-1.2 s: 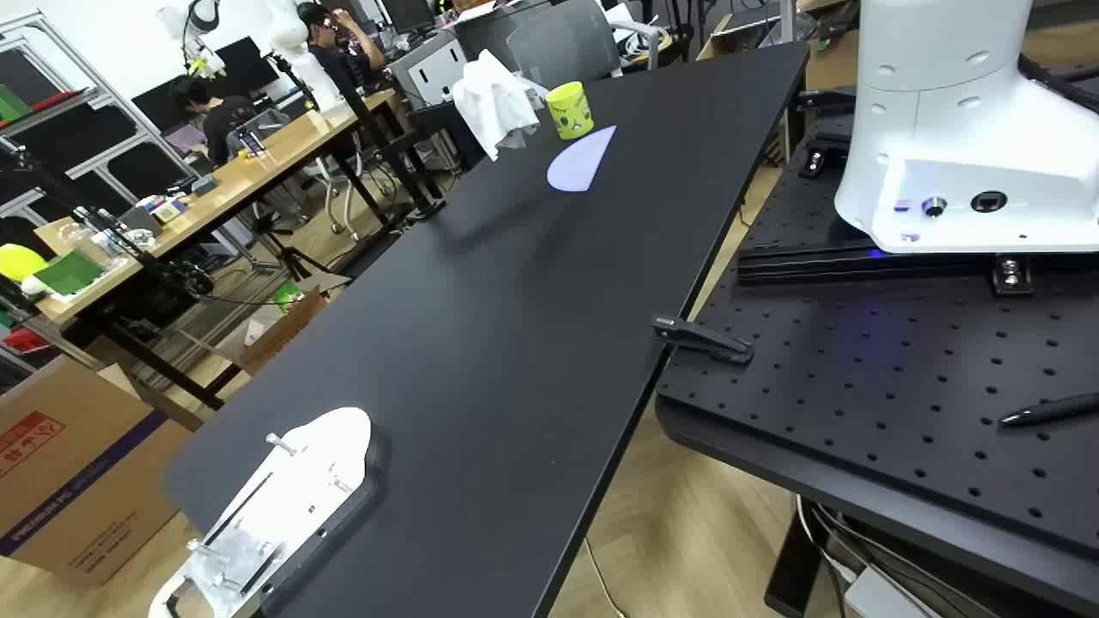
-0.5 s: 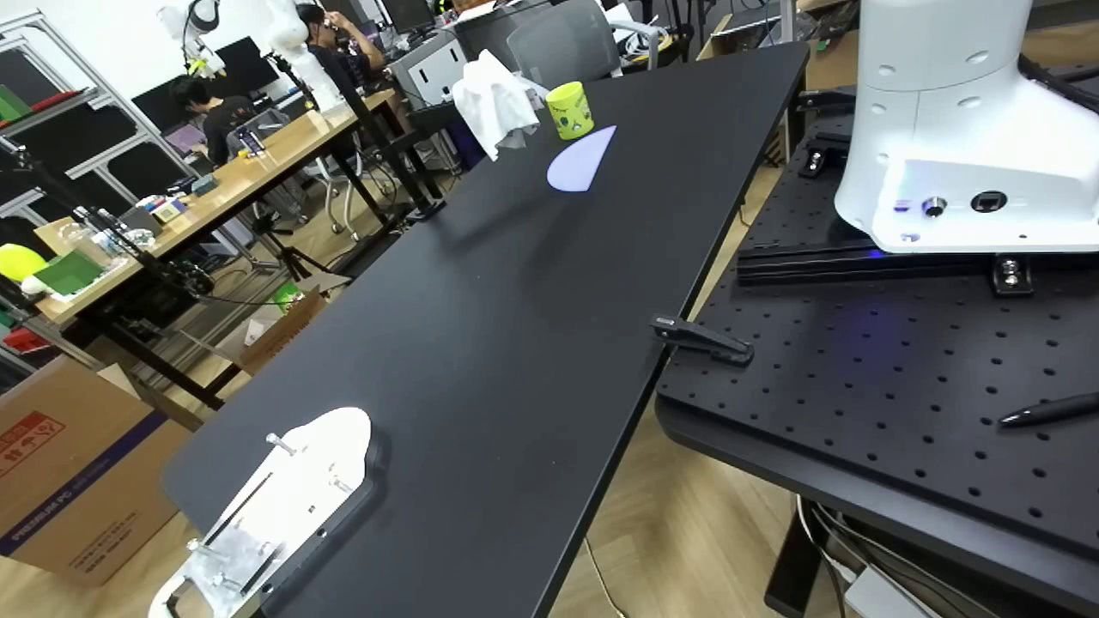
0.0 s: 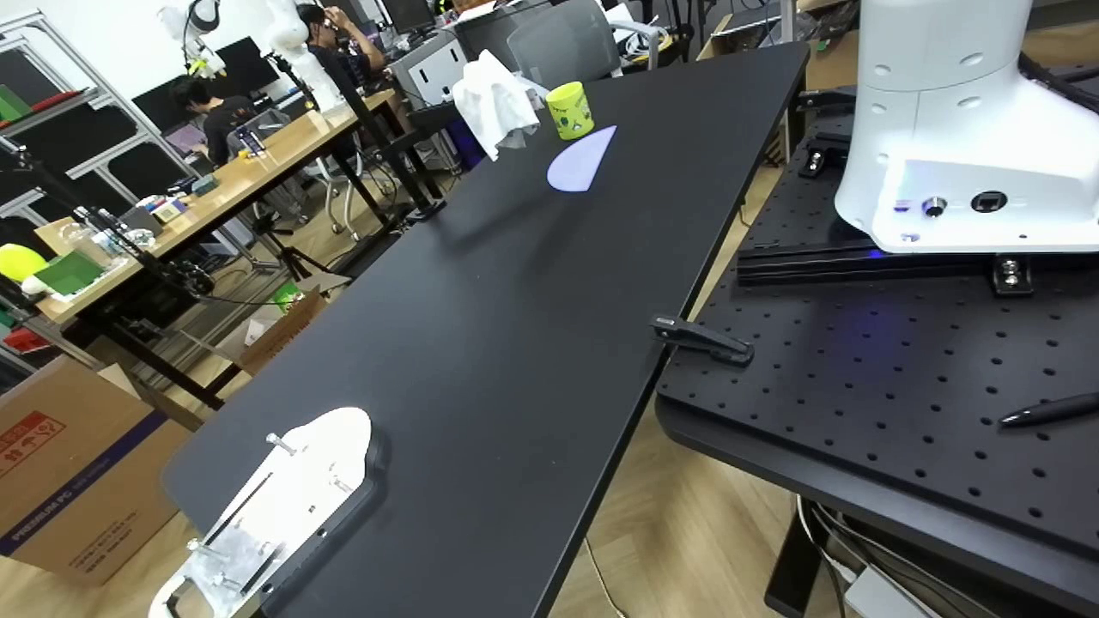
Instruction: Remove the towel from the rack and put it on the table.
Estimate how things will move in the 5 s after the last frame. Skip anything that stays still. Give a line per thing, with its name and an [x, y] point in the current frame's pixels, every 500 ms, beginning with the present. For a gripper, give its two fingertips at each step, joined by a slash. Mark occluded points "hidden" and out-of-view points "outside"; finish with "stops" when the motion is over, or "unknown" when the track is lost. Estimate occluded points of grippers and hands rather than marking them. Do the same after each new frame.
white towel: [493, 103] [493, 103] [493, 104] [494, 102] [497, 95] [500, 88] [524, 37] [557, 29] [591, 41] [613, 76] [637, 143]
black robot gripper: outside outside outside [465, 67]/[483, 57] [472, 48]/[485, 42] [480, 29]/[487, 27] outside outside outside [583, 4]/[596, 0] [575, 7]/[603, 0]

